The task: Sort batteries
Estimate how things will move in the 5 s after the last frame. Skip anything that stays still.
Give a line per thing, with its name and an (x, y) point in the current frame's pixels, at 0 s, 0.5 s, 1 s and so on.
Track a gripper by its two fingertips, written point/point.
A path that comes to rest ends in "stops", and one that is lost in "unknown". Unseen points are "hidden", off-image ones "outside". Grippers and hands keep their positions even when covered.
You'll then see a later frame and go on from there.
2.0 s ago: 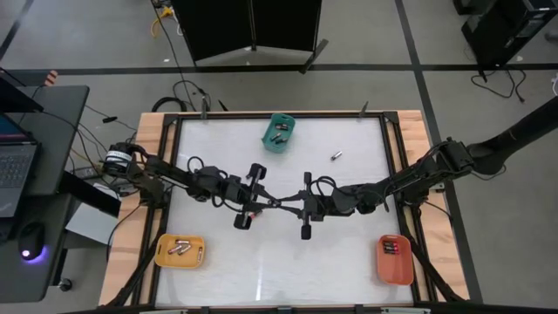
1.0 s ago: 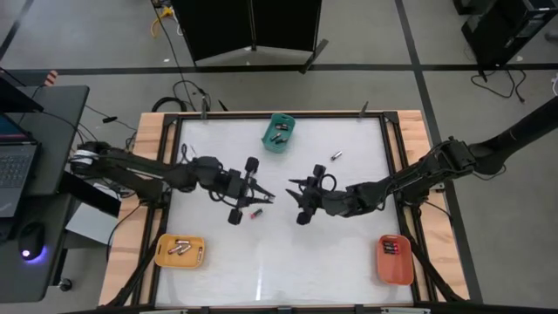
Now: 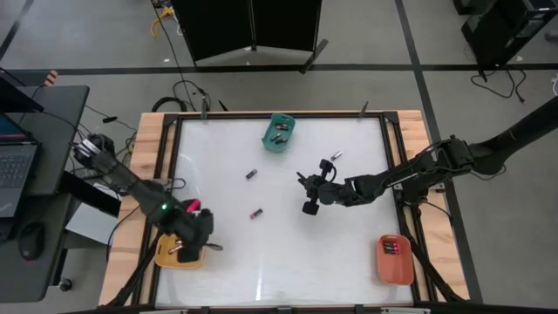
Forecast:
robot's left gripper: (201, 235)/(200, 238) (189, 246)/(189, 249) (190, 244)/(190, 248) (191, 244)/(191, 250) (196, 232)/(196, 238) (232, 188)/(233, 188) (243, 170)/(246, 176) (247, 169)/(251, 178) (251, 171)/(255, 180) (254, 177)/(255, 179) (266, 168)/(267, 170)

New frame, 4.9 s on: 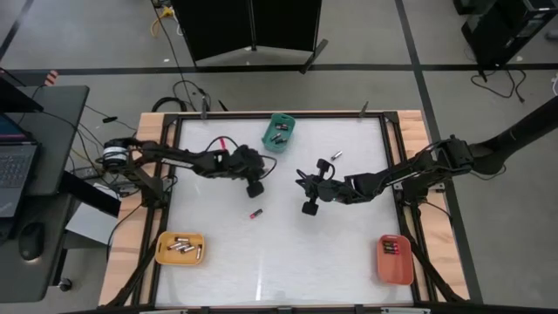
robot's left gripper: (262, 171)/(263, 173) (277, 132)/(278, 134) (278, 126)/(279, 127) (275, 128)/(276, 130) (275, 129)/(277, 132) (279, 121)/(281, 125) (281, 119)/(281, 119) (271, 157)/(271, 158) (269, 195)/(269, 195) (266, 205)/(266, 206) (266, 207)/(266, 207)
robot's right gripper: (296, 181)/(297, 181) (297, 181)/(297, 181) (297, 181)/(297, 181) (297, 181)/(298, 181) (297, 181)/(298, 181) (297, 182)/(297, 182) (302, 175)/(302, 175) (305, 177)/(305, 177) (304, 176)/(305, 176) (315, 173)/(315, 171) (336, 161)/(334, 154)

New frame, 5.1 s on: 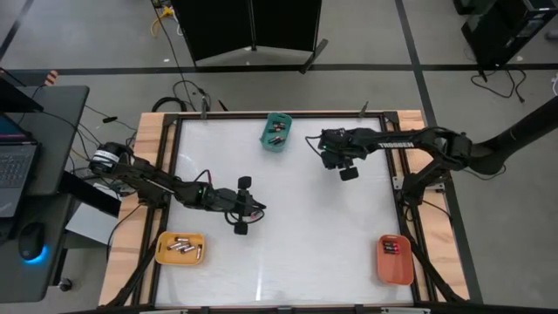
robot's left gripper: (266, 207)/(266, 207) (266, 207)/(266, 207) (266, 207)/(266, 207) (266, 207)/(266, 207) (267, 206)/(267, 207) (271, 199)/(271, 200) (275, 184)/(275, 185) (278, 183)/(280, 193) (284, 181)/(285, 193) (290, 184)/(290, 195) (295, 186)/(295, 196)
robot's right gripper: (339, 160)/(336, 153) (340, 155)/(339, 148) (339, 155)/(338, 148) (339, 159)/(337, 152) (337, 160)/(337, 157) (305, 174)/(304, 172) (292, 183)/(292, 180) (289, 187)/(290, 183) stops

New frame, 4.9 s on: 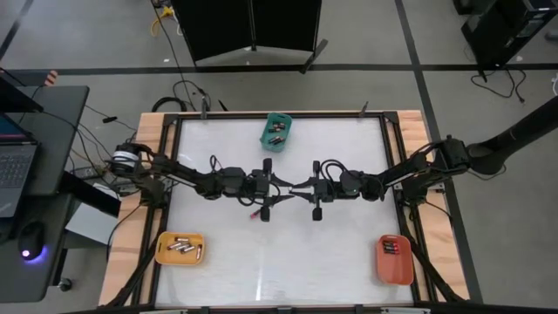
silver battery: (290, 189) (290, 190) (290, 190) (280, 194) hidden hidden hidden hidden hidden hidden (180, 242)
robot's left gripper: (295, 186)/(294, 196) (295, 188)/(295, 193) (295, 189)/(295, 193) (286, 190)/(286, 194) (260, 209)/(260, 213) (222, 244)/(221, 247) (193, 242)/(193, 245) (190, 242)/(190, 245) (189, 244)/(189, 251) (189, 233)/(190, 241) (229, 221)/(229, 223)
robot's right gripper: (289, 191)/(289, 187) (289, 191)/(289, 188) (289, 193)/(289, 188) (289, 193)/(290, 182) (291, 183)/(291, 181) (292, 174)/(292, 174) stops

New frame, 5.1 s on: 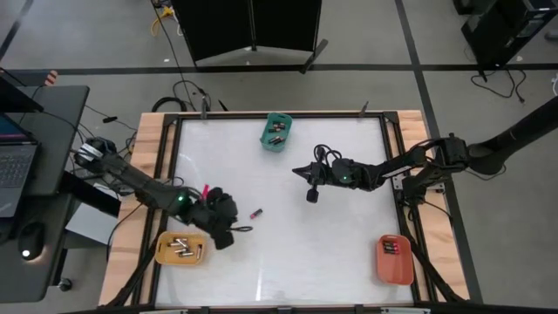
red and black battery: (256, 214) (256, 214) (256, 214) (256, 214) (265, 213) (275, 213) (280, 207) (285, 201) (289, 195) stops
robot's left gripper: (236, 219)/(236, 221) (246, 207)/(248, 215) (250, 209)/(253, 219) (253, 209)/(256, 217) (255, 211)/(256, 213) (272, 211)/(273, 214) (276, 204)/(276, 207) (282, 195)/(283, 198) (288, 194)/(288, 197) stops
robot's right gripper: (292, 171)/(293, 170) (293, 171)/(293, 170) (293, 171)/(293, 170) (293, 171)/(293, 170) (294, 172)/(294, 172) (289, 183)/(289, 182) (292, 197)/(292, 193) (296, 204)/(294, 193) (295, 202)/(293, 192) (294, 198)/(293, 188) (294, 197)/(293, 189)

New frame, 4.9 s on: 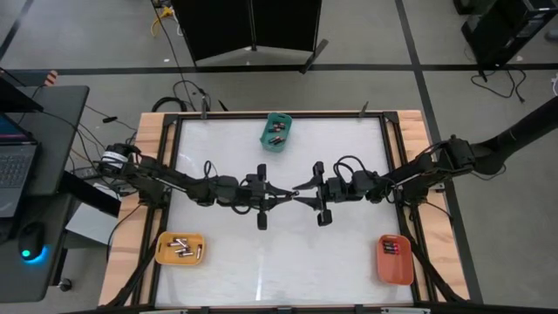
red and black battery: (293, 194) (293, 194) (293, 193) (293, 192) (304, 194) (319, 197) hidden hidden hidden hidden hidden
robot's left gripper: (292, 193)/(292, 196) (292, 191)/(292, 194) (291, 187)/(292, 196) (291, 189)/(292, 198) (282, 183)/(283, 192) (270, 183)/(271, 192) (259, 180)/(259, 190) (255, 176)/(256, 186) stops
robot's right gripper: (294, 198)/(293, 188) (293, 195)/(293, 192) (293, 196)/(293, 192) (293, 195)/(293, 191) (300, 193)/(300, 190) (329, 209)/(329, 206) (378, 242)/(378, 238) (393, 251)/(393, 248) (392, 259)/(391, 256) (393, 257)/(392, 253) (394, 263)/(392, 255)

